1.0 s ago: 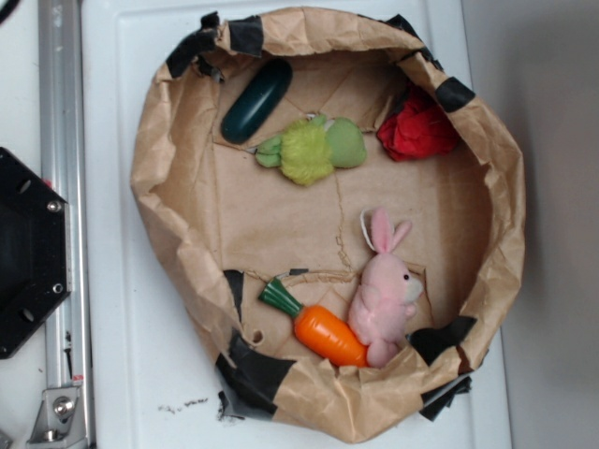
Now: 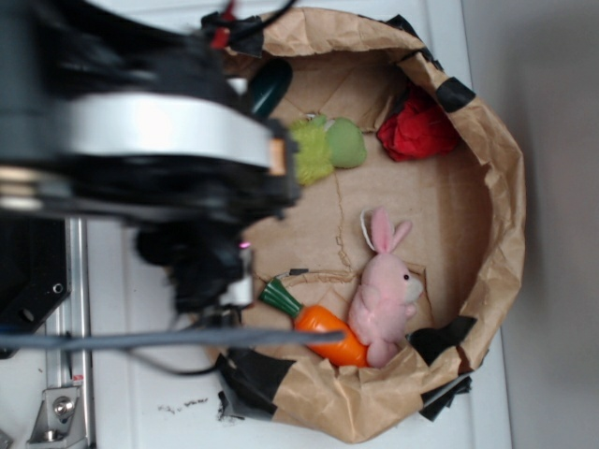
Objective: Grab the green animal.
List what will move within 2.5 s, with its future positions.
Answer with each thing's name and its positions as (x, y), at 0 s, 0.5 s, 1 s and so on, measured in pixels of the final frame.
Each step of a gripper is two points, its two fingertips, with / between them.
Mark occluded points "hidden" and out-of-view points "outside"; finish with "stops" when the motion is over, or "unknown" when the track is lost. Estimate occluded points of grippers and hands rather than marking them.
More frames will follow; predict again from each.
green plush animal: (312, 149) hidden (311, 127) (309, 103) hidden hidden
black robot gripper: (229, 108)/(225, 206) (299, 110)/(299, 194) (316, 98)/(312, 150) (319, 91)/(315, 129) (342, 126)/(339, 168) (328, 126)/(326, 168)

